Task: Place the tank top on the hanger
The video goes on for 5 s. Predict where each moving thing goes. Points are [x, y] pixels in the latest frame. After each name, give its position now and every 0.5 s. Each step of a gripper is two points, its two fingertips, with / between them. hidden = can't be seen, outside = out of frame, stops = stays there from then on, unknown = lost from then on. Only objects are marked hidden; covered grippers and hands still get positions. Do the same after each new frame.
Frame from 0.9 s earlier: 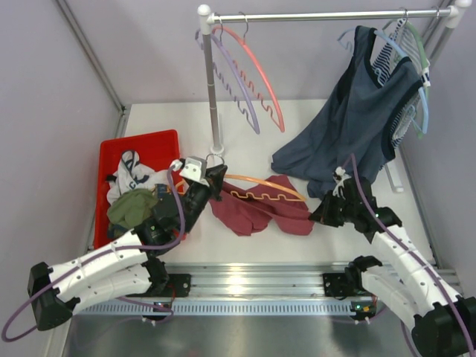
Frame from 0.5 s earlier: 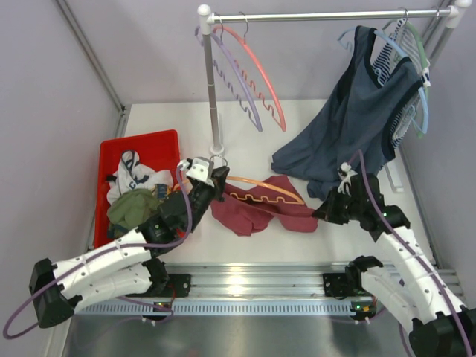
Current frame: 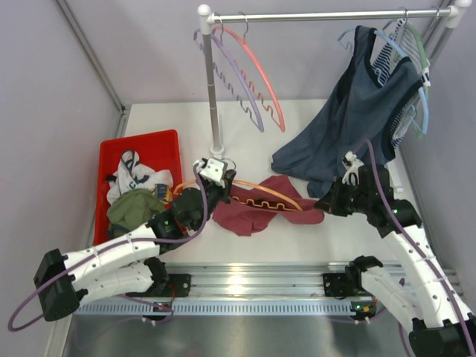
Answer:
maroon tank top: [264, 207] [262, 206] [264, 205] [267, 204] [269, 202] [270, 203] [269, 207] [269, 206] [278, 208] [288, 205] [301, 180]
orange hanger: [239, 194] [246, 196] [257, 197] [267, 193] [280, 182] [290, 180] [293, 188] [295, 189] [310, 195] [322, 189] [333, 148]
robot's left gripper: [234, 171]/[234, 171] [246, 171]/[246, 171] [261, 177]/[261, 177] [271, 172]/[271, 172] [279, 154]/[279, 154] [289, 157]/[289, 157] [293, 161]/[293, 161] [295, 160]/[295, 160] [295, 147]/[306, 156] [264, 130]/[277, 140] [237, 130]/[250, 139]
robot's right gripper: [316, 205]/[317, 205] [305, 200]/[306, 200] [297, 189]/[298, 189] [294, 176]/[297, 176] [302, 166]/[320, 154] [302, 182]/[315, 164] [302, 198]/[313, 183] [307, 199]/[311, 193] [314, 201]/[316, 198] [326, 204]/[328, 202] [337, 151]/[340, 151]

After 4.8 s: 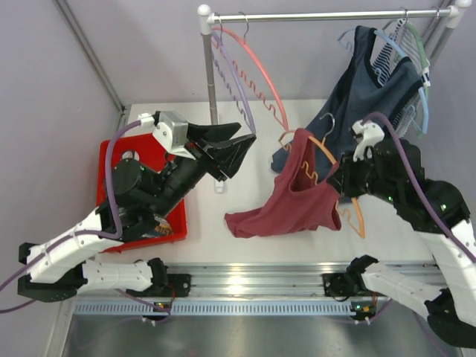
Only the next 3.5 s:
maroon tank top: [295, 196] [314, 148] [325, 116] [322, 117] [321, 120] [323, 121] [325, 118] [326, 116]
orange hanger: [327, 171] [345, 101] [352, 70] [347, 70] [352, 74] stops
dark blue tank top: [351, 123] [357, 125] [361, 125] stops
robot's left gripper: [240, 124]/[254, 134] [232, 140]/[244, 148] [231, 148]/[244, 156] [232, 150]/[244, 158] [230, 153]/[243, 160] [225, 155]/[238, 162] [221, 176]/[233, 181] [219, 194]/[230, 198]
robot's right gripper: [329, 177]/[332, 177] [346, 107]/[349, 107] [352, 73]/[355, 73] [347, 73]/[350, 73] [341, 78]/[353, 79] [347, 96]/[379, 95] [281, 197]/[305, 187] [282, 209]/[306, 203]

